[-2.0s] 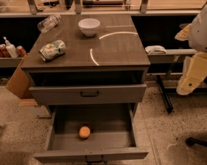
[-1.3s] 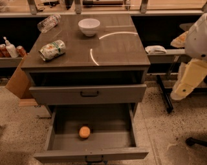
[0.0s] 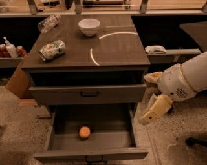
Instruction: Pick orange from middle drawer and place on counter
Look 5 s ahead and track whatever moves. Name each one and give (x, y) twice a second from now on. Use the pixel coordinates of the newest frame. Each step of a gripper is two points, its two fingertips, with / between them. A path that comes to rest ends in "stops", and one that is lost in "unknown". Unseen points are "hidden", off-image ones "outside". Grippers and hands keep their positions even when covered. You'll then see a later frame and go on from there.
robot gripper with yellow fingers: (141, 122)/(145, 77) (132, 131)/(139, 91) (118, 142)/(130, 109) (117, 142)/(129, 109) (113, 141)/(125, 110) (108, 139)/(121, 111) (103, 137)/(116, 112) (98, 136)/(112, 111) (93, 136)/(107, 112) (88, 138)/(101, 113) (81, 140)/(95, 114)

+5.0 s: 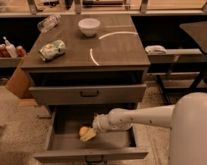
orange: (84, 132) (84, 132) (84, 132) (84, 132) (84, 132) (86, 131) (88, 129) (98, 124) (105, 121) (111, 114) (124, 100)
robot gripper with yellow fingers: (81, 140)/(95, 114) (80, 141)/(93, 116) (79, 142)/(92, 117) (78, 139)/(88, 121) (78, 136)/(85, 124) (80, 135)/(86, 124) (82, 132)/(87, 121) (92, 128)/(96, 116) (99, 124)/(104, 113) (105, 117)/(110, 105) (117, 104)/(123, 91)

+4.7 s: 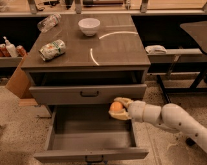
orange: (116, 108) (128, 96) (132, 88) (134, 77) (136, 58) (130, 45) (124, 41) (118, 40) (113, 43) (109, 44) (108, 44)
robot gripper with yellow fingers: (110, 112)/(115, 100) (121, 99)/(126, 86) (125, 91)/(131, 78) (126, 81)/(132, 67) (127, 63)/(135, 46) (121, 49)/(129, 34) (115, 43)/(123, 30) (109, 41)/(117, 31) (105, 44)/(112, 34) (102, 45)/(109, 35) (100, 46)/(107, 35)

